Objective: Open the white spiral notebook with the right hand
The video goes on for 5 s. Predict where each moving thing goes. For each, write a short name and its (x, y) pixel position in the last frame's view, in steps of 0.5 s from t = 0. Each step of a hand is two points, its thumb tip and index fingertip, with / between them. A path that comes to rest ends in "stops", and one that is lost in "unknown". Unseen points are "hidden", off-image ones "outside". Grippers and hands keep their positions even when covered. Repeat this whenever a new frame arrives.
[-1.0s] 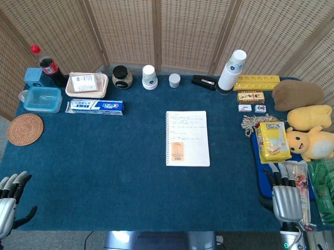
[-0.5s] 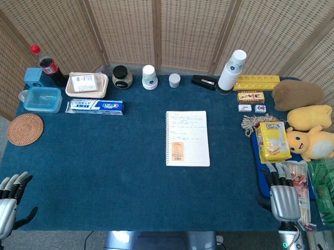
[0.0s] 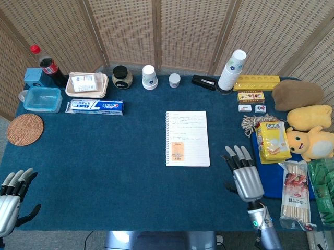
white spiral notebook: (187, 139) (187, 139) (187, 139) (187, 139) (183, 135) (175, 128) (172, 124) (172, 122) (166, 121) (152, 118) (152, 119)
left robot hand: (40, 205)/(37, 173) (45, 199)/(43, 167) (46, 198)/(45, 167) (45, 199)/(44, 168) (42, 201)/(40, 169) (39, 201)/(35, 170) (33, 204)/(28, 172) (29, 205)/(22, 174) (27, 207)/(18, 176) (19, 211)/(9, 181) (17, 213)/(7, 182)
right robot hand: (225, 182)/(222, 156) (210, 173)/(204, 147) (210, 167)/(205, 143) (211, 168)/(206, 143) (202, 164)/(196, 140) (190, 152)/(186, 127) (182, 147)/(178, 121) (168, 143)/(162, 115) (141, 137)/(131, 111) (131, 145)/(119, 119) (139, 150)/(128, 124)

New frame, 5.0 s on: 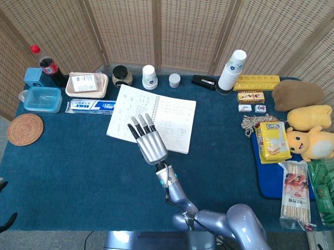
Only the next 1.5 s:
left robot hand: (17, 213)/(7, 182) (30, 210)/(25, 179) (32, 209)/(27, 177) (27, 209)/(23, 178)
right robot hand: (139, 150)/(128, 124) (177, 155)/(168, 126) (204, 160)/(197, 131) (235, 180)/(235, 152)

